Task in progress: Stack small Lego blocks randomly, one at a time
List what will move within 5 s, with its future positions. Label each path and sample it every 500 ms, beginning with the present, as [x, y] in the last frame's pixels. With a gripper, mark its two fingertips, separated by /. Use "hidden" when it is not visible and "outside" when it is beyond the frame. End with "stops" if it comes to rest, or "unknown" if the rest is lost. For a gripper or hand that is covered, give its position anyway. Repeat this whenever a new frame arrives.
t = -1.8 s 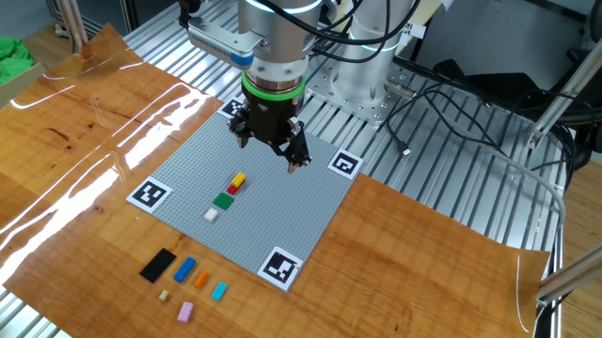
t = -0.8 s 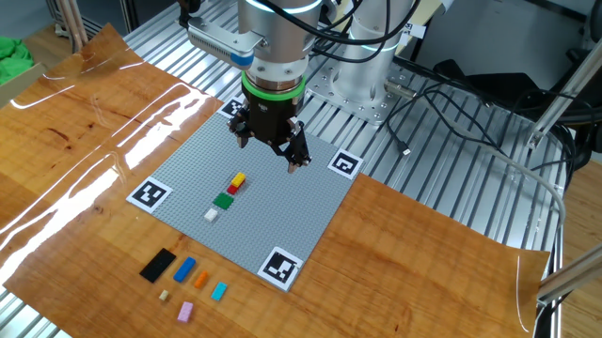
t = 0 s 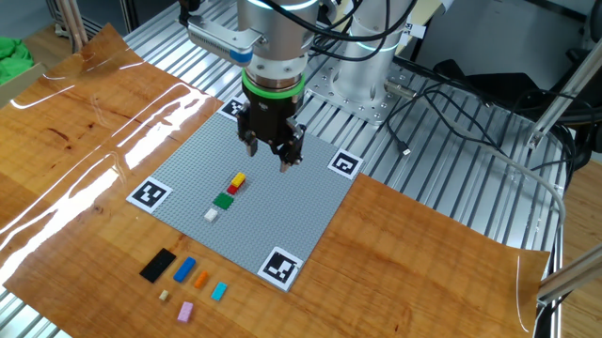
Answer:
gripper: [289, 169]/[250, 149] [275, 169]/[261, 162] [261, 175]/[261, 174] [246, 185]/[246, 185] [229, 201]/[229, 201] [213, 214]/[213, 214] [197, 225]/[197, 225] [193, 224]/[193, 224] stops

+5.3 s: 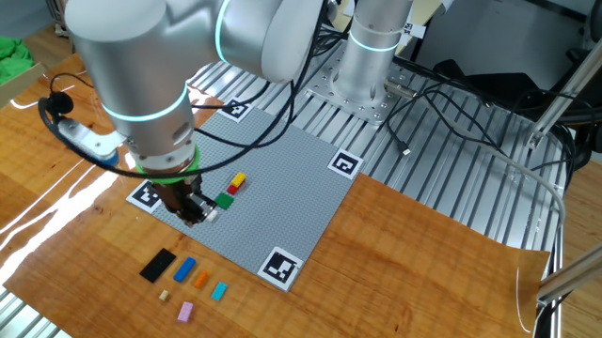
black flat Lego plate: [158, 265] [158, 265] [158, 265] [158, 265] [158, 265] [158, 265] [156, 265] [156, 264] [159, 261] [171, 250] [198, 238]
gripper: [192, 223]/[192, 223] [186, 241]/[178, 235] [186, 255]/[161, 240] [178, 262]/[153, 247] [177, 261]/[152, 247] [177, 261]/[152, 248] [175, 262]/[153, 248] [172, 259]/[157, 250] [172, 258]/[161, 251] [185, 245]/[173, 238] [210, 234]/[198, 227]

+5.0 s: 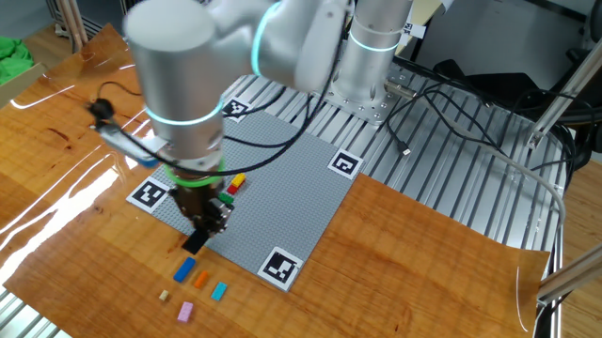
black flat Lego plate: [198, 238] [211, 235] [217, 235] [217, 235] [218, 234] [218, 235] [226, 223] [239, 204] [247, 193] stops
gripper: [203, 235]/[192, 229] [227, 231]/[216, 224] [232, 231]/[221, 224] [232, 231]/[222, 223] [233, 230]/[222, 223] [232, 230]/[221, 223] [239, 220]/[228, 213] [253, 197]/[243, 191] [258, 191]/[247, 185] [262, 188]/[252, 183] [262, 186]/[252, 181]

